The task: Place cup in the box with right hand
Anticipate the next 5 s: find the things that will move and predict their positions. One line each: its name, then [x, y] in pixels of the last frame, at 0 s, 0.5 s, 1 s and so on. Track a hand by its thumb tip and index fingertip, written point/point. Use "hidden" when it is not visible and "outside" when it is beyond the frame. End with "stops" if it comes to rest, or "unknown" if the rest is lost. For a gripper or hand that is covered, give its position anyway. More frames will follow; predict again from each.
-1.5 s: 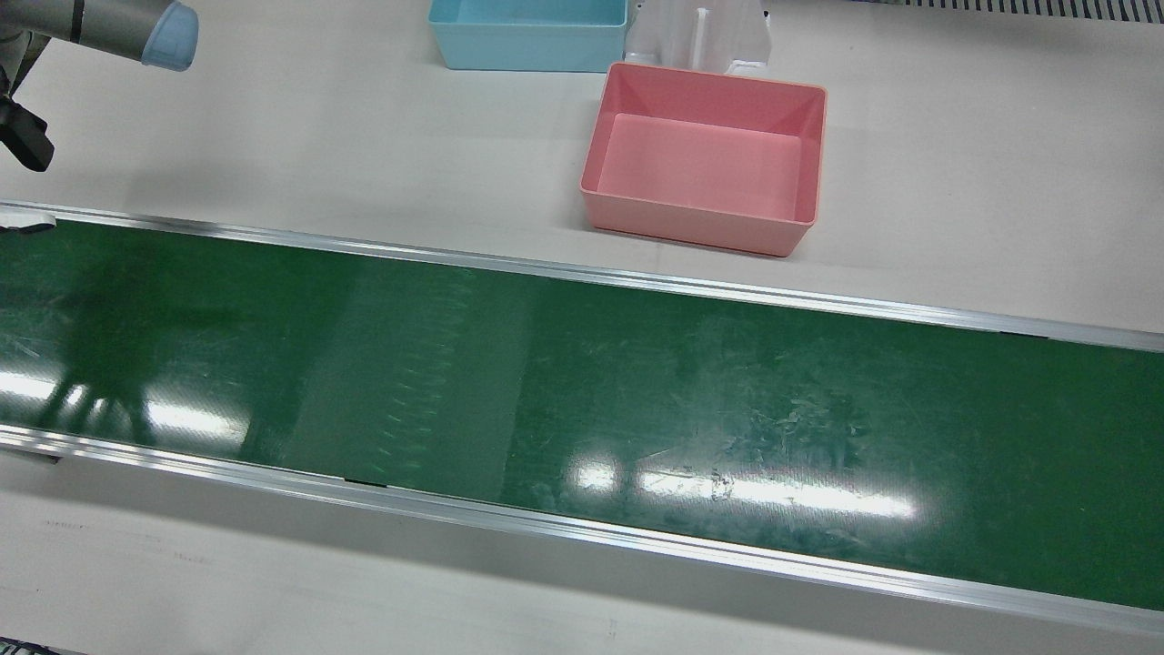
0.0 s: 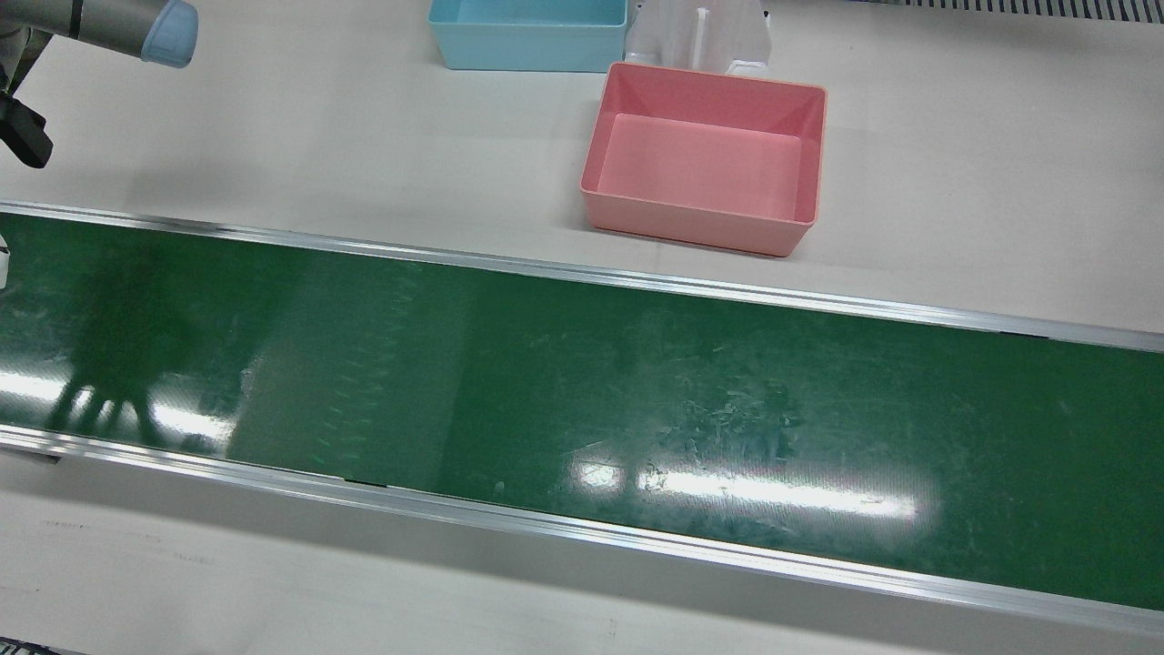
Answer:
five-fingered robot hand: [4, 284]/[0, 364] [8, 252]/[0, 361] [12, 221]/[0, 357] [15, 196]/[0, 355] outside outside outside outside outside outside outside

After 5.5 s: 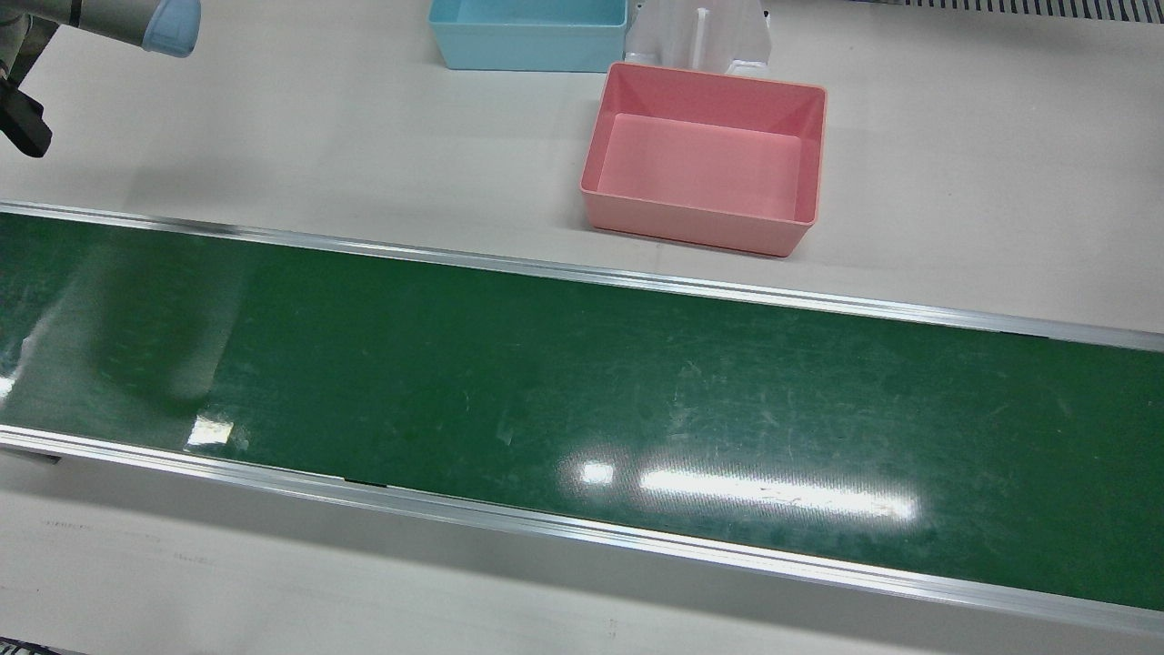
light blue plastic cup: hidden hidden hidden hidden hidden hidden hidden [1162, 440] [1155, 437] [1143, 434] [1116, 430]

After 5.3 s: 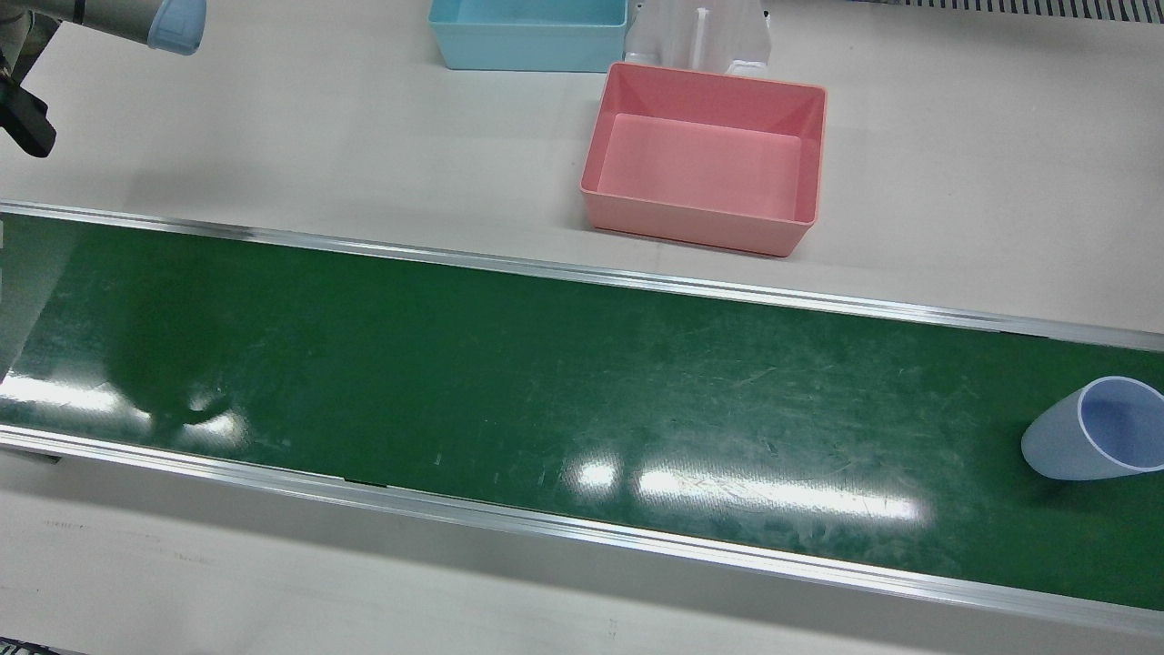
light blue plastic cup: [1098, 428] [1075, 425] [1053, 422] [1030, 418] [999, 415] [972, 411] [947, 407] [922, 404] [893, 399] [863, 395] [838, 391]

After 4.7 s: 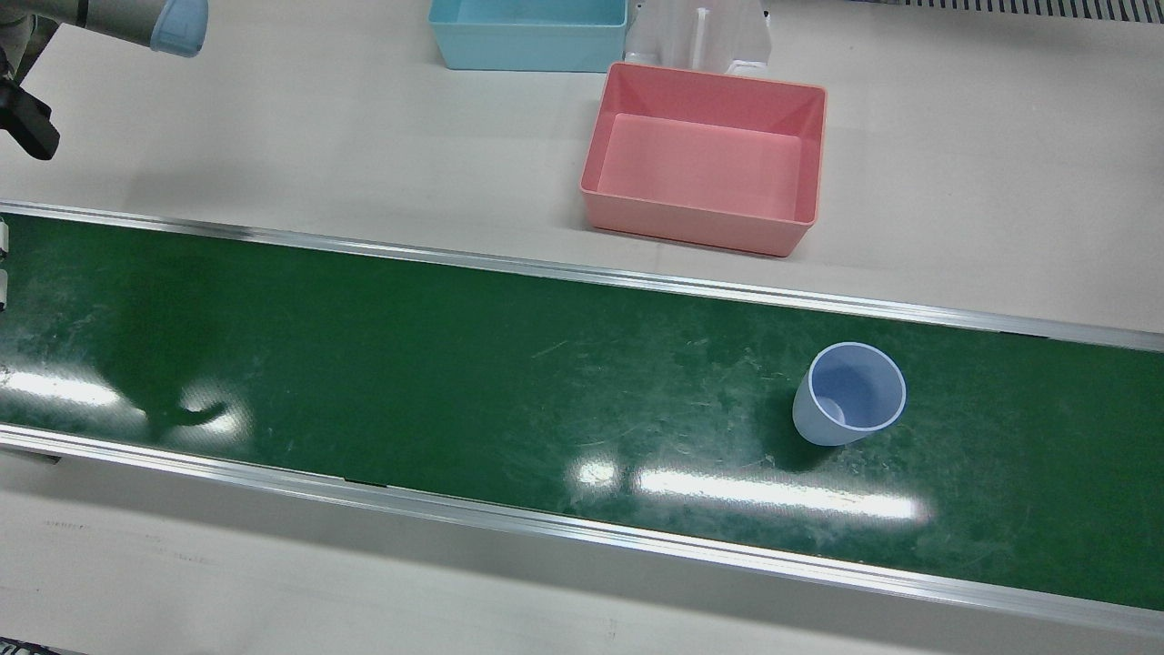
light blue plastic cup: [849, 393] [828, 390] [806, 387] [784, 384] [759, 381] [730, 377] [694, 372] [666, 369] [639, 365] [615, 362] [592, 359]

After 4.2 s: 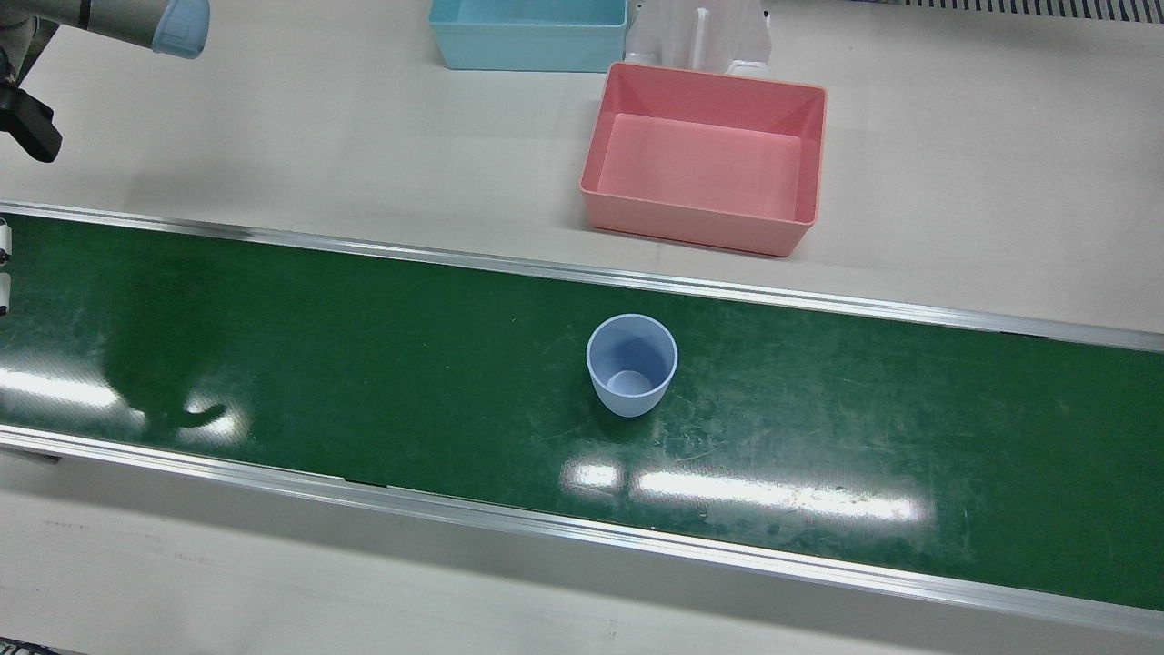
light blue plastic cup: [631, 364] [608, 361] [585, 358] [562, 355] [536, 352] [511, 349] [485, 346] [460, 342] [435, 338] [415, 336] [394, 333]
five-fingered robot hand: [4, 313]/[0, 362] [8, 300]/[0, 366] [13, 286]/[0, 369] [18, 273]/[0, 373] [87, 257]/[32, 386] [155, 242]/[64, 399] [215, 239]/[111, 407] [264, 252]/[176, 411] [311, 263]/[238, 414] [347, 257]/[286, 409] [383, 250]/[334, 403]

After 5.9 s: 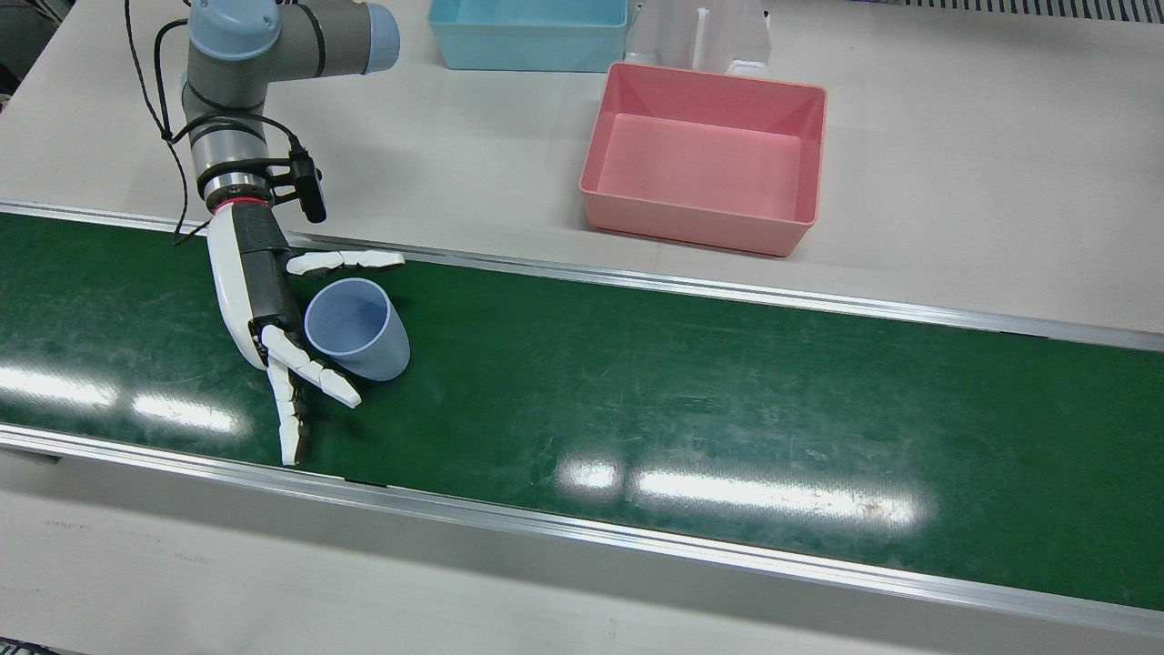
light blue plastic cup: [357, 329] [344, 321] [394, 255] [443, 189] [501, 124] [666, 78] [684, 92] [688, 111] [695, 130] [724, 147] [753, 164]
five-fingered robot hand: [402, 258]/[358, 402] [402, 292]/[369, 389] [450, 233]/[432, 306] [498, 173]/[496, 223] [550, 113]/[566, 141] [667, 41]/[723, 85] [688, 31]/[743, 98] [700, 27]/[749, 118] [679, 36]/[721, 146] [459, 120]/[485, 228] [239, 204]/[250, 309]

